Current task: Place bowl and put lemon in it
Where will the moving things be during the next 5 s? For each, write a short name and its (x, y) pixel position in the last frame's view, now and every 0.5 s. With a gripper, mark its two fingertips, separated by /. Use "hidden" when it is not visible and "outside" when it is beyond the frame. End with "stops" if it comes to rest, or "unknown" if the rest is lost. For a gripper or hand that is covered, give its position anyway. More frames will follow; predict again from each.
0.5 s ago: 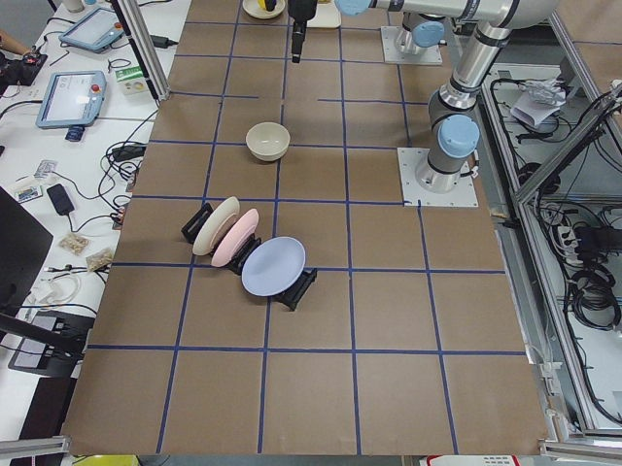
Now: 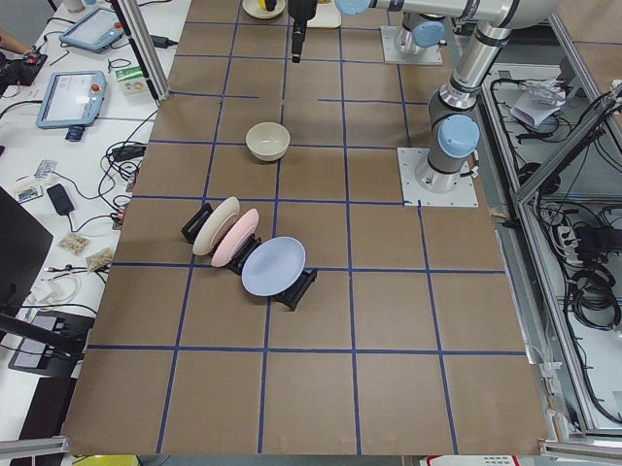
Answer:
cream bowl: (267, 141) (267, 141) (267, 141) (267, 141) (267, 141) (267, 141) (267, 136) (266, 131) (271, 115) (277, 98) (281, 88)
right gripper: (295, 63)/(295, 57) (293, 68)/(293, 62) (290, 76)/(290, 70) (278, 120)/(278, 112) (266, 163)/(266, 153) (265, 167)/(265, 156) (265, 159)/(265, 151) (263, 149)/(263, 144) (270, 132)/(270, 128) (277, 115)/(277, 110) (281, 104)/(281, 99)

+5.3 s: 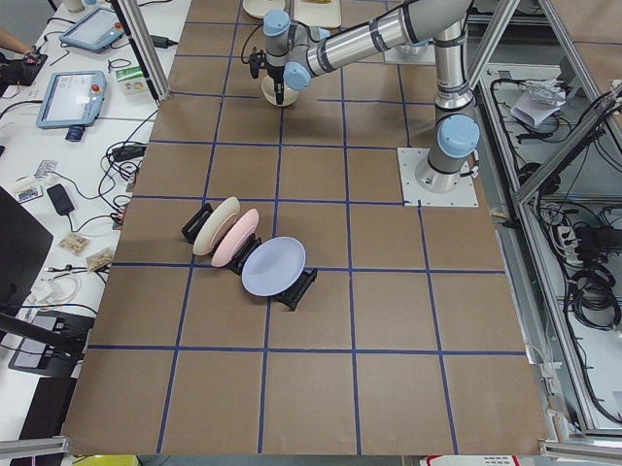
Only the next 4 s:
yellow lemon: hidden hidden (282, 39) (281, 58) (280, 77) (280, 83) (281, 86) stops
right gripper: (279, 104)/(279, 96) (290, 78)/(290, 71) (299, 54)/(299, 48) (295, 61)/(295, 55) (291, 67)/(291, 61) stops
left gripper: outside outside (282, 44)/(282, 36) (280, 64)/(280, 55) (279, 83)/(279, 74) (279, 80)/(279, 71) (279, 74)/(279, 65) (279, 69)/(279, 60) outside

